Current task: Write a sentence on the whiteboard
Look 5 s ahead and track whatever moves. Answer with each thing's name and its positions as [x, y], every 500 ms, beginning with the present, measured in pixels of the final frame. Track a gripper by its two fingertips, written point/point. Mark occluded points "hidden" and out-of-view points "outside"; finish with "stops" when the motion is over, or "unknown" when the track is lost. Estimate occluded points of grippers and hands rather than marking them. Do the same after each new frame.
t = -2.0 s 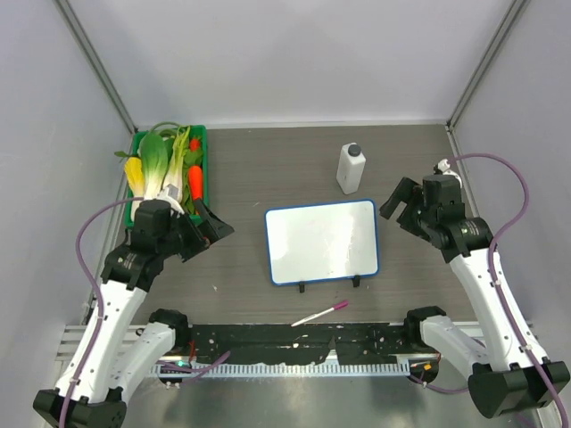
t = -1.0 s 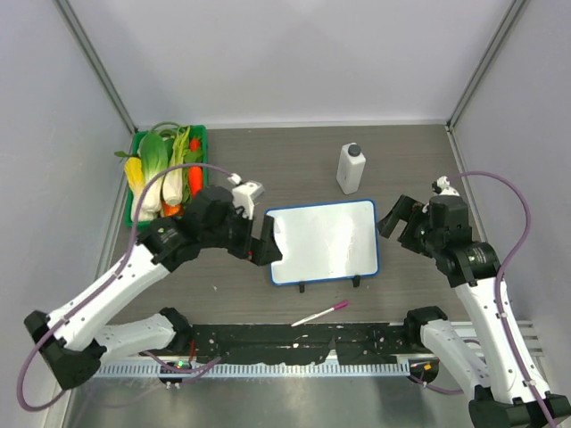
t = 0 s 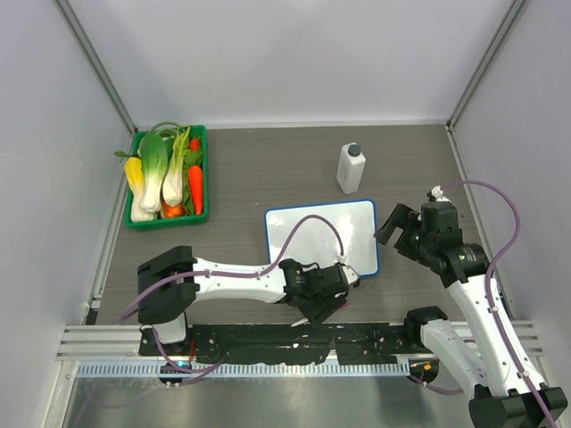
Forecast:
white marker with magenta cap: [320, 313] [322, 315] [322, 307] [315, 222] [321, 191] [321, 187] [321, 182] [335, 165] [338, 162] [338, 164] [328, 159]
robot's left gripper: [308, 303]/[320, 320] [319, 315]/[321, 317] [321, 308]/[321, 308] [315, 224]/[316, 224] [322, 185]/[322, 185] [320, 190]/[321, 190] [308, 185]/[321, 183] [308, 195]/[319, 193] [312, 195]/[321, 194] [320, 195]/[321, 195] [310, 191]/[311, 191]
robot's right gripper: [376, 235]/[405, 249] [377, 236]/[406, 251] [379, 231]/[408, 246] [366, 173]/[393, 186] [318, 155]/[332, 166] [316, 165]/[320, 167] [322, 158]/[325, 161] [338, 147]/[341, 150] [338, 147]/[340, 150] [339, 150]/[341, 153] [332, 147]/[345, 165]

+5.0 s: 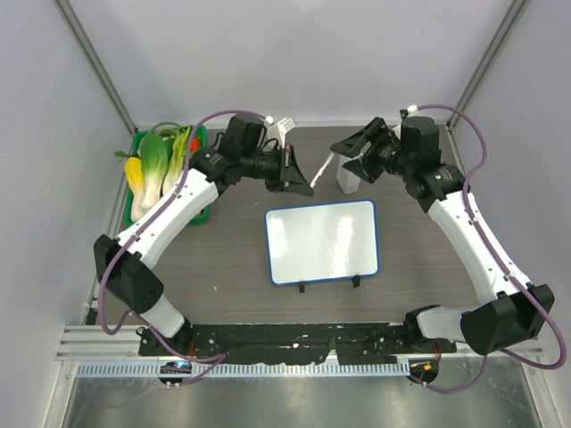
white marker with magenta cap: [328, 160] [312, 143] [320, 144] [319, 147] [321, 150] [322, 154] [318, 150] stops
robot's left gripper: [311, 192]/[312, 192] [298, 174]/[298, 173] [304, 175]/[304, 175] [303, 180]/[304, 180] [303, 181]/[304, 181] [304, 185]/[304, 185] [303, 186]/[303, 186] [299, 178]/[299, 178] stops
robot's right gripper: [332, 148]/[345, 165] [316, 145]/[327, 157] [307, 148]/[311, 153] [307, 155]/[309, 158] [307, 160]/[308, 161] [310, 166]/[311, 167] [311, 167]/[312, 168] [313, 163]/[321, 168] [305, 158]/[313, 163] [301, 157]/[305, 160] [302, 161]/[302, 161]

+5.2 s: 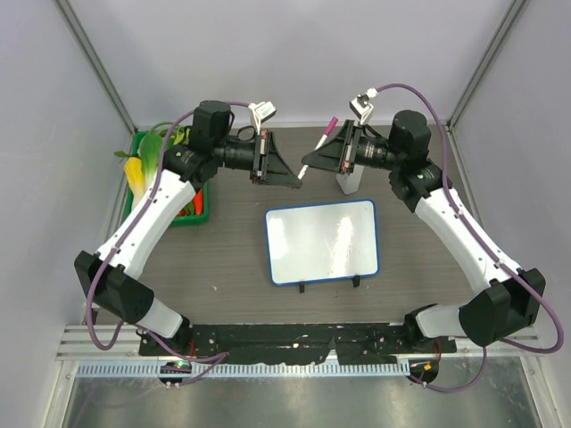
white marker with magenta cap: [318, 148] [321, 153] [331, 155] [347, 159] [353, 179] [348, 190] [346, 197] [345, 203] [344, 210] [346, 212] [348, 215]
robot's left gripper: [300, 182]/[300, 182] [300, 182]/[300, 182] [282, 165]/[293, 156] [260, 217]/[276, 208] [258, 242]/[273, 235] [264, 235]/[274, 230] [271, 231]/[279, 228] [267, 231]/[279, 228] [262, 240]/[276, 237] [262, 246]/[275, 243] [262, 245]/[275, 242]
robot's right gripper: [303, 162]/[303, 163] [305, 164]/[306, 165] [315, 166]/[317, 167] [334, 162]/[336, 164] [341, 186]/[344, 186] [337, 197]/[340, 198] [335, 196]/[338, 196] [333, 200]/[336, 200] [334, 216]/[337, 216] [339, 221]/[342, 221] [339, 223]/[341, 223]

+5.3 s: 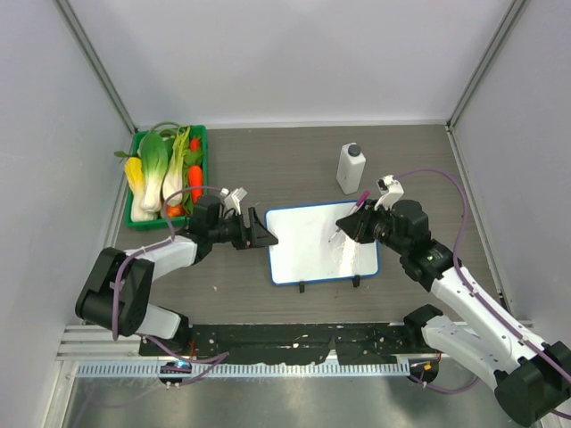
white marker with magenta cap: [349, 216] [347, 214] [334, 210] [314, 204] [298, 199] [298, 199] [298, 198] [298, 199] [299, 207] [300, 209] [305, 200]
robot's left gripper: [265, 243]/[277, 240] [267, 240]/[278, 238] [273, 236]/[278, 235] [277, 241]/[277, 241] stops
robot's right gripper: [338, 222]/[341, 222] [336, 221]/[339, 221] [317, 216]/[320, 215] [299, 206]/[302, 205] [288, 206]/[292, 204] [289, 201]/[293, 200] [287, 202]/[291, 201] [289, 204]/[292, 204] [292, 213]/[295, 212] [292, 216]/[296, 215] [294, 205]/[298, 205]

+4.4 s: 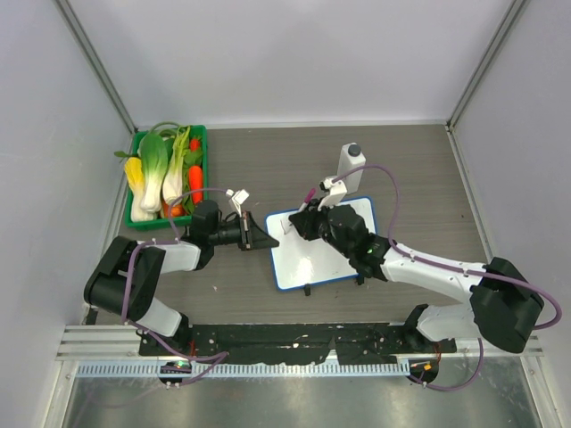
white marker with magenta cap: [300, 210] [304, 201] [303, 197] [301, 198] [299, 202] [300, 205] [304, 207] [308, 206] stops
robot's right gripper: [292, 216]/[295, 215] [294, 206]/[297, 206] [295, 202]/[298, 201] [293, 203]/[297, 202] [292, 209]/[295, 208] [292, 211]/[295, 210] [297, 214]/[300, 214] [299, 211]/[302, 210] [298, 213]/[301, 212] [301, 211]/[304, 211] [304, 207]/[307, 207]

